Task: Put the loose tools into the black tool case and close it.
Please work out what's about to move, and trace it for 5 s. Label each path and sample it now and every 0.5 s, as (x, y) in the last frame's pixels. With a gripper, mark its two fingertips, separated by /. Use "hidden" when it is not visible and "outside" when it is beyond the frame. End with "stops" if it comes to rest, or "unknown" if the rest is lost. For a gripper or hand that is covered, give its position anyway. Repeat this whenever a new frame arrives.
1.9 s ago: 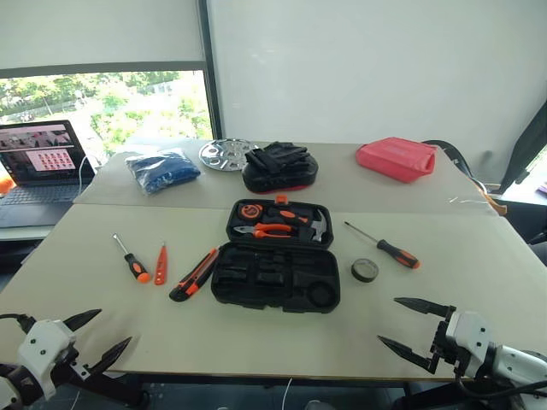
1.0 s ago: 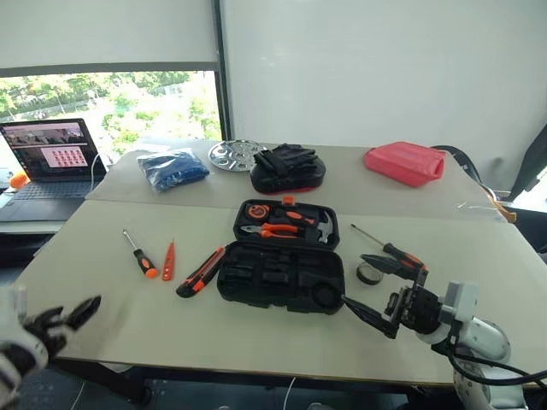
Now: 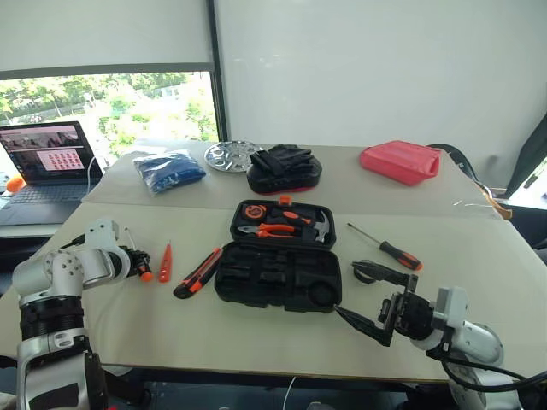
short black and orange screwdriver: (138, 259) (194, 236) (256, 227) (264, 237) (273, 247) (273, 251) stops
long black and orange screwdriver: (390, 249) (394, 250) (395, 249) (398, 250) (401, 252) (397, 250) (396, 249) (397, 250) (392, 249) (389, 248) (394, 248)
left gripper: (141, 260)/(147, 264) (193, 237)/(194, 244) (252, 226)/(249, 235) (262, 235)/(258, 243) (271, 244)/(268, 251) (274, 246)/(271, 254) (274, 247)/(271, 254) (275, 249)/(271, 255) (217, 239)/(222, 268) (193, 257)/(203, 290) (207, 259)/(216, 293)
right gripper: (351, 264)/(334, 307) (373, 269)/(351, 310) (391, 273)/(365, 311) (391, 277)/(363, 313) (391, 280)/(361, 315) (390, 285)/(360, 320) (389, 283)/(359, 318) (392, 283)/(362, 316) (473, 317)/(433, 339) (462, 257)/(427, 277) (421, 246)/(397, 263)

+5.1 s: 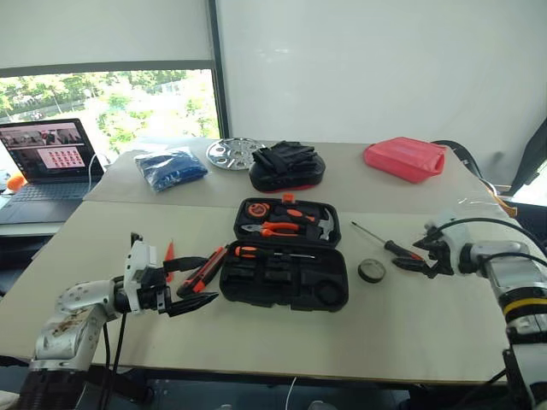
long black and orange screwdriver: (395, 249) (391, 236) (302, 252) (299, 261) (297, 261) (296, 261) (295, 262) (292, 263) (299, 264) stops
left gripper: (210, 260)/(219, 294) (210, 257)/(221, 291) (203, 264)/(215, 296) (198, 270)/(212, 301) (200, 272)/(214, 302) (197, 266)/(212, 297) (196, 270)/(212, 300) (194, 276)/(210, 305) (108, 290)/(135, 311) (92, 289)/(125, 292) (158, 260)/(170, 262)
right gripper: (413, 244)/(391, 261) (403, 237)/(396, 246) (325, 244)/(324, 259) (317, 253)/(317, 266) (315, 253)/(319, 268) (310, 240)/(309, 255) (301, 253)/(301, 259) (294, 259)/(294, 265) (348, 248)/(343, 279) (367, 264)/(354, 305) (341, 247)/(331, 291)

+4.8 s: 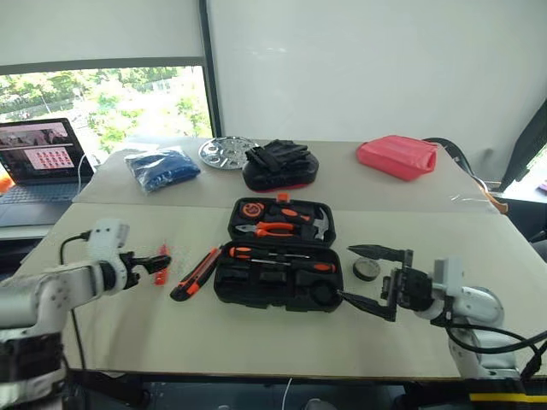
orange voltage tester: (162, 264) (163, 263) (167, 239) (245, 256) (263, 266) (258, 265) (256, 265) (259, 267) stops
left gripper: (157, 258)/(171, 260) (159, 264)/(169, 265) (163, 242)/(170, 246) (240, 252)/(239, 262) (256, 259)/(253, 270) (250, 259)/(246, 269) (248, 259)/(244, 270) (251, 261)/(247, 272) (252, 263)/(248, 274) (255, 264)/(251, 276) (259, 264)/(255, 279)
right gripper: (347, 248)/(336, 291) (332, 245)/(323, 290) (343, 250)/(333, 295) (365, 262)/(351, 305) (369, 264)/(351, 307) (367, 265)/(349, 308) (365, 267)/(347, 310) (363, 268)/(346, 311) (362, 269)/(345, 313) (359, 269)/(342, 313) (357, 268)/(340, 313)

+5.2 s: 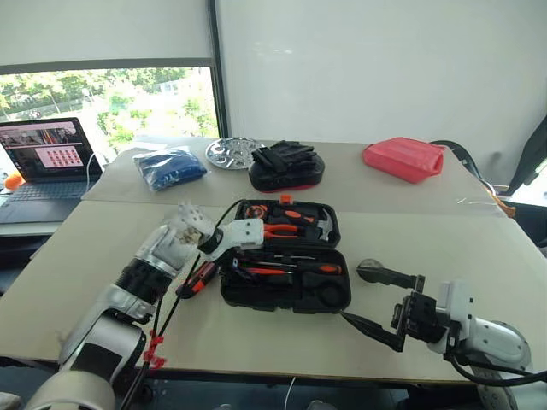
left gripper: (261, 264)/(256, 280) (262, 255)/(258, 262) (264, 264)/(258, 269) (262, 272)/(258, 279) (261, 257)/(256, 264) (263, 265)/(258, 270) (263, 270)/(259, 275) (186, 266)/(192, 284) (118, 279)/(141, 304) (197, 256)/(218, 274) (200, 261)/(210, 271)
right gripper: (356, 268)/(340, 313) (352, 268)/(337, 310) (353, 269)/(337, 311) (353, 270)/(337, 312) (352, 270)/(337, 312) (350, 270)/(335, 313) (351, 270)/(336, 311) (360, 270)/(346, 313) (364, 271)/(350, 314) (352, 253)/(340, 297) (353, 260)/(340, 302)

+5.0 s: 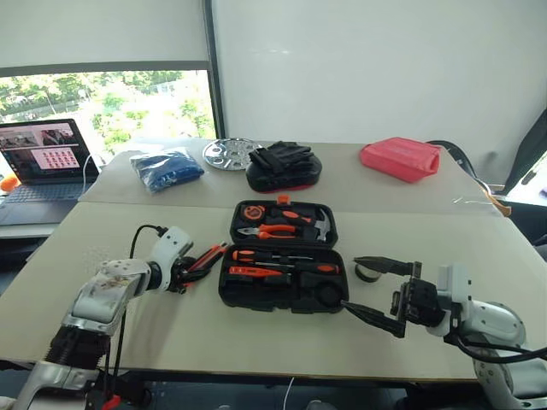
orange and black utility knife: (200, 266) (232, 252) (271, 285) (272, 289) (271, 292) (273, 292) (274, 293) (273, 293) stops
black tape roll: (368, 270) (377, 273) (371, 271) (373, 272) (372, 272) (373, 272) (373, 272) (372, 272) (369, 270) (363, 271) (352, 278)
left gripper: (200, 261)/(210, 271) (229, 248)/(233, 266) (264, 282)/(265, 296) (267, 278)/(265, 295) (280, 249)/(274, 279) (273, 278)/(268, 284) (269, 279)/(265, 285) (250, 271)/(249, 287) (210, 260)/(214, 294) (199, 263)/(203, 301) (206, 266)/(211, 304)
right gripper: (353, 260)/(340, 302) (360, 269)/(347, 311) (363, 274)/(350, 317) (363, 274)/(349, 317) (363, 271)/(348, 313) (363, 272)/(348, 313) (363, 272)/(347, 313) (387, 283)/(368, 321) (416, 286)/(396, 321) (395, 269)/(378, 301) (369, 279)/(356, 302)

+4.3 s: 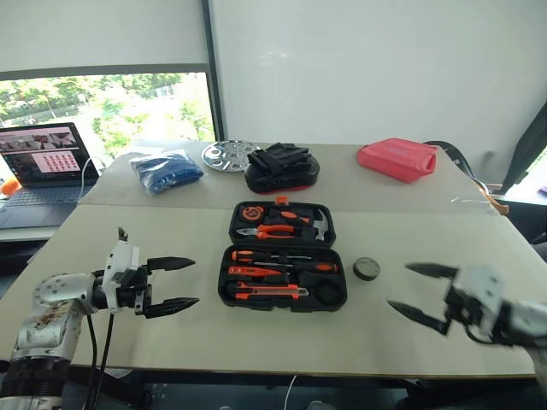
short black and orange screwdriver: (268, 256) (270, 256) (272, 256) (273, 255) (273, 255) (271, 255) (268, 262) (264, 274) (262, 284) stops
long black and orange screwdriver: (299, 266) (301, 266) (303, 266) (305, 266) (305, 266) (304, 266) (301, 273) (299, 286) (297, 296) stops
orange voltage tester: (256, 272) (257, 271) (259, 271) (261, 271) (261, 271) (259, 271) (256, 279) (251, 292) (247, 303) stops
orange and black utility knife: (267, 290) (269, 291) (271, 291) (273, 291) (273, 291) (271, 291) (268, 300) (264, 316) (261, 328) stops
black tape roll: (367, 268) (356, 276) (346, 283) (338, 289) (336, 292) (333, 293) (331, 302) (330, 317) (328, 330) stops
black tool case: (282, 258) (284, 258) (287, 258) (289, 258) (289, 258) (287, 258) (284, 265) (280, 277) (277, 287) stops
left gripper: (196, 262)/(200, 300) (203, 265)/(208, 303) (211, 268)/(216, 306) (218, 270)/(223, 308) (206, 264)/(216, 295) (209, 254)/(216, 266) (214, 260)/(216, 264) (211, 275)/(213, 280) (199, 282)/(204, 288) (208, 268)/(211, 276) (217, 255)/(218, 264)
right gripper: (405, 266)/(386, 301) (379, 275)/(365, 301) (353, 285)/(344, 302) (333, 292)/(327, 303) (350, 274)/(345, 288) (353, 255)/(352, 264) (347, 260)/(348, 264) (345, 274)/(346, 279) (352, 278)/(347, 288) (346, 268)/(342, 277) (339, 258)/(337, 267)

